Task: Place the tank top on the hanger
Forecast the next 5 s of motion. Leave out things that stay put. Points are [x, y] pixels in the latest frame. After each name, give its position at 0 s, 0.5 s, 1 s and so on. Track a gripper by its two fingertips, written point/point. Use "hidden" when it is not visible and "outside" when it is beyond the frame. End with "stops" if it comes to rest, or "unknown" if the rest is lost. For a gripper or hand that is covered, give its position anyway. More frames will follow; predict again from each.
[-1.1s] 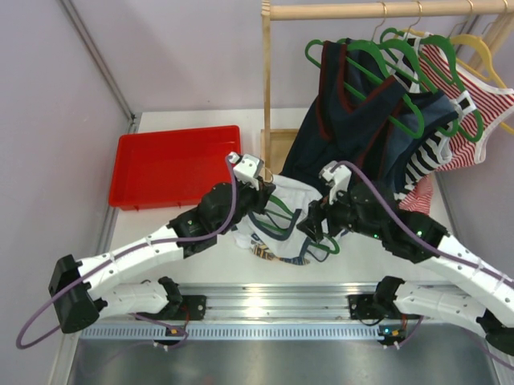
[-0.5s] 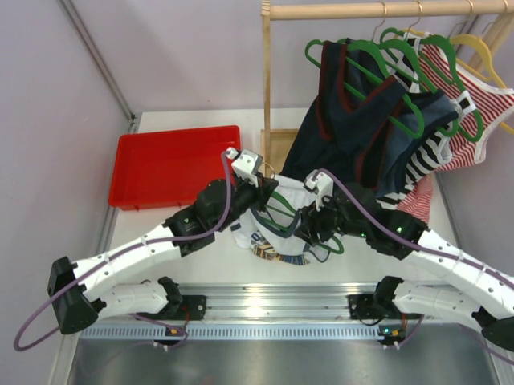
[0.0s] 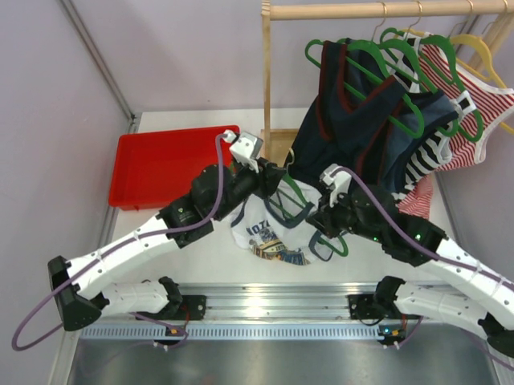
white printed tank top: [281, 221] [287, 193] [309, 145] [304, 166] [305, 161] [304, 152] [301, 147] [300, 149] [304, 149] stops
green plastic hanger: [299, 207] [311, 159] [347, 96] [334, 119] [329, 104] [323, 87] [316, 79] [315, 81] [321, 81] stops
robot's left gripper: [277, 165]/[285, 169] [256, 123]/[282, 134] [243, 127]/[263, 132] [244, 166]/[260, 167] [246, 166]/[262, 167] [244, 165]/[261, 167] [244, 166]/[261, 167] [241, 166]/[260, 168] [240, 166]/[262, 168] [233, 168]/[256, 170] [228, 183]/[250, 185]
robot's right gripper: [307, 217]/[308, 216] [330, 180]/[332, 179] [366, 124]/[369, 123] [353, 139]/[355, 139] [350, 128]/[352, 128] [340, 98]/[342, 98] [327, 95]/[329, 95] [325, 98]/[327, 97] [323, 96]/[348, 92] [350, 150]/[383, 143] [351, 199]/[382, 198]

